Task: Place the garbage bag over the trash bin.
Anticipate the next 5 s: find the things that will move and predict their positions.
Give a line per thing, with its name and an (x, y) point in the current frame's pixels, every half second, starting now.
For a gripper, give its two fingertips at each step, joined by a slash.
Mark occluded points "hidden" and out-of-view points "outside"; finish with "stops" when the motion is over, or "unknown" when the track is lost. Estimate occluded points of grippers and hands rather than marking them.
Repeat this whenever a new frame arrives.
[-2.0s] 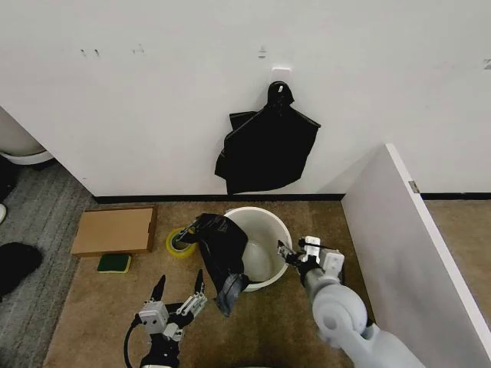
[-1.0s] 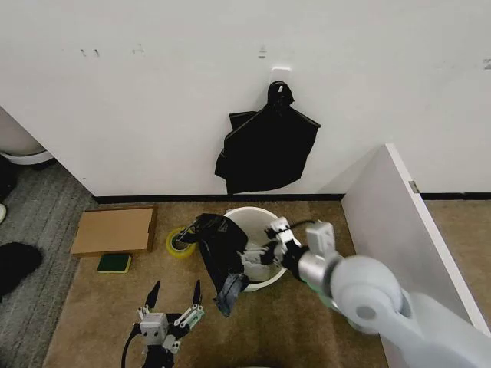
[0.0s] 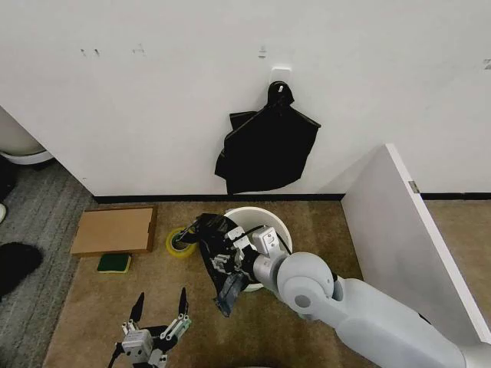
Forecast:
black garbage bag: (220, 255) (220, 253) (219, 252) (220, 251) (220, 253) (220, 254) (220, 255) (221, 256) (220, 257) (219, 258) (216, 265)
white trash bin: (252, 248) (252, 248) (252, 248) (252, 248) (252, 248) (252, 248) (252, 248) (252, 248) (252, 249) (251, 250) (249, 264)
robot's left gripper: (147, 294)/(185, 290) (151, 292)/(188, 288) (162, 273)/(197, 271) (174, 258)/(204, 259) (189, 260)/(219, 264) (197, 257)/(225, 259) (201, 253)/(228, 252) (199, 256)/(225, 255) (200, 256)/(226, 255) (210, 256)/(221, 255) (212, 260)/(212, 260)
robot's right gripper: (224, 247)/(209, 256) (221, 250)/(220, 250) (224, 249)/(224, 249) (225, 247)/(225, 247) (219, 251)/(219, 251) (219, 251)/(219, 251) (218, 253)/(218, 253) (219, 255)/(219, 255) stops

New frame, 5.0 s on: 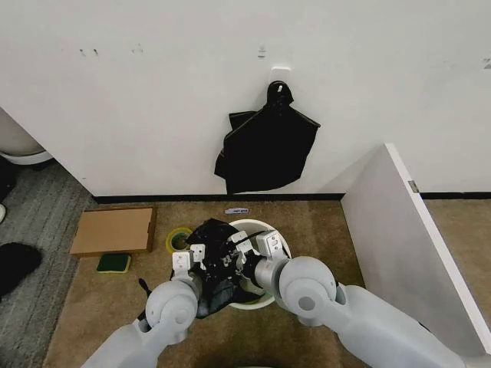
black garbage bag: (216, 265) (209, 261) (210, 257) (212, 258) (215, 261) (216, 265) (211, 266) (218, 258) (221, 258) (223, 259) (225, 264)
white trash bin: (249, 264) (237, 261) (229, 258) (223, 260) (220, 265) (218, 268) (224, 264) (234, 259) (236, 260) (236, 262) (234, 269)
robot's left gripper: (212, 260)/(212, 260) (200, 257)/(200, 257) (191, 254)/(191, 254) (186, 256)/(187, 256) (185, 260)/(185, 260) (179, 268)/(179, 268) (187, 258)/(187, 258) (197, 246)/(197, 246) (199, 247)/(199, 247) (198, 249)/(199, 249) (196, 255)/(196, 255)
robot's right gripper: (218, 257)/(218, 257) (228, 248)/(228, 248) (244, 244)/(244, 244) (259, 249)/(259, 249) (272, 249)/(272, 249) (263, 255)/(261, 256) (263, 236)/(244, 250) (253, 214)/(230, 246) (227, 225)/(214, 254) (220, 233)/(216, 242) (226, 222)/(226, 223)

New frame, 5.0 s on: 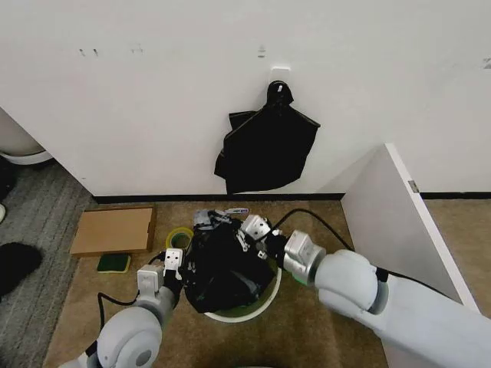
black garbage bag: (225, 264) (228, 264) (230, 263) (230, 263) (228, 264) (226, 265) (225, 265) (225, 265) (226, 263) (228, 251) (228, 250)
robot's left gripper: (196, 255)/(196, 255) (195, 254)/(195, 254) (195, 251)/(195, 251) (196, 251)/(196, 251) (195, 257)/(195, 257) (194, 260)/(194, 260) (190, 258)/(190, 258) (192, 258)/(193, 258) (190, 257)/(191, 257) (189, 255)/(189, 255) (185, 250)/(186, 250)
robot's right gripper: (226, 222)/(226, 223) (244, 215)/(244, 215) (260, 216)/(260, 216) (266, 221)/(264, 222) (274, 206)/(257, 216) (284, 208)/(259, 216) (274, 246)/(255, 254) (260, 254)/(252, 258) (262, 253)/(261, 253) (284, 234)/(284, 234) (297, 243)/(297, 243)

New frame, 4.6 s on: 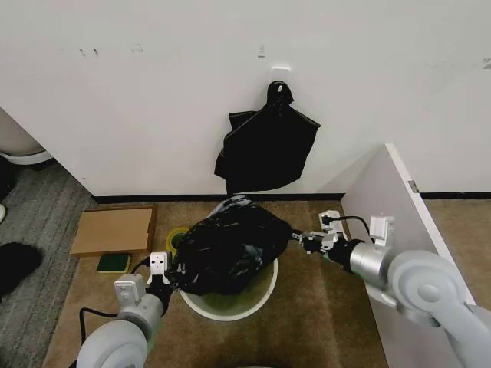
black garbage bag: (229, 248) (227, 250) (226, 252) (225, 255) (228, 249) (232, 244) (237, 241) (242, 239) (247, 237) (245, 235) (241, 233)
white trash bin: (227, 267) (225, 264) (224, 261) (222, 258) (226, 253) (231, 248) (236, 245) (242, 244) (247, 242) (245, 238) (241, 235)
robot's left gripper: (188, 254)/(188, 254) (185, 249)/(185, 249) (183, 245)/(183, 245) (184, 243)/(185, 243) (188, 240)/(188, 240) (193, 241)/(193, 241) (202, 215)/(202, 215) (215, 225)/(215, 225) (214, 228)/(214, 228) (212, 227)/(213, 227) (206, 224)/(206, 224)
robot's right gripper: (289, 232)/(289, 232) (296, 249)/(295, 249) (287, 272)/(287, 272) (284, 270)/(284, 270) (299, 255)/(288, 257) (294, 235)/(269, 250) (282, 238)/(256, 262) (273, 236)/(249, 257) (269, 247)/(254, 260) (266, 252)/(264, 254) (258, 257)/(258, 257)

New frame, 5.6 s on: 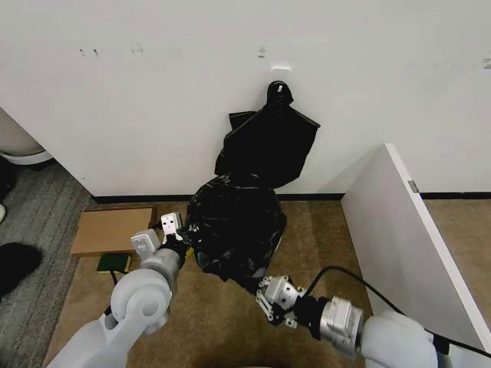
black garbage bag: (236, 230) (241, 232) (246, 234) (247, 234) (245, 232) (239, 231) (235, 237) (241, 248) (240, 246) (241, 244) (243, 243)
white trash bin: (236, 230) (240, 231) (245, 232) (247, 233) (244, 232) (238, 231) (235, 235) (241, 243) (240, 235) (241, 231) (243, 231)
robot's left gripper: (199, 219)/(199, 219) (205, 224)/(205, 224) (211, 230)/(211, 230) (212, 232)/(212, 232) (211, 233)/(211, 233) (200, 229)/(200, 229) (199, 230)/(199, 230) (200, 231)/(200, 231) (202, 225)/(202, 225) stops
robot's right gripper: (239, 285)/(239, 285) (240, 301)/(240, 301) (253, 297)/(253, 297) (263, 288)/(263, 288) (271, 288)/(271, 288) (263, 296)/(257, 313) (262, 259)/(243, 275) (253, 252)/(243, 262) (296, 195)/(273, 214) (302, 197)/(279, 216) (295, 201)/(279, 213)

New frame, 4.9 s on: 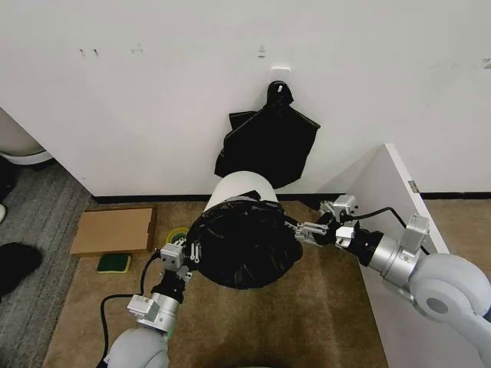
black garbage bag: (243, 242) (243, 245) (245, 245) (246, 245) (250, 249) (254, 253) (252, 252) (246, 248) (244, 247) (259, 249) (271, 250)
white trash bin: (242, 231) (244, 232) (245, 233) (246, 233) (250, 237) (254, 242) (251, 243) (244, 242) (244, 246) (258, 247) (269, 248)
robot's left gripper: (203, 223)/(203, 223) (203, 223)/(203, 223) (204, 222)/(204, 222) (205, 223)/(205, 223) (209, 226)/(209, 226) (214, 228)/(214, 228) (217, 230)/(217, 230) (201, 228)/(201, 228) (206, 236)/(206, 236) (221, 238)/(221, 238) (235, 235)/(235, 235)
robot's right gripper: (296, 200)/(279, 214) (300, 197)/(279, 213) (295, 201)/(279, 212) (283, 209)/(280, 211) (284, 207)/(284, 207) (289, 209)/(289, 209) (291, 213)/(291, 213) (306, 192)/(295, 198) (285, 238)/(266, 250) (278, 255)/(273, 257) (273, 259)/(273, 259)

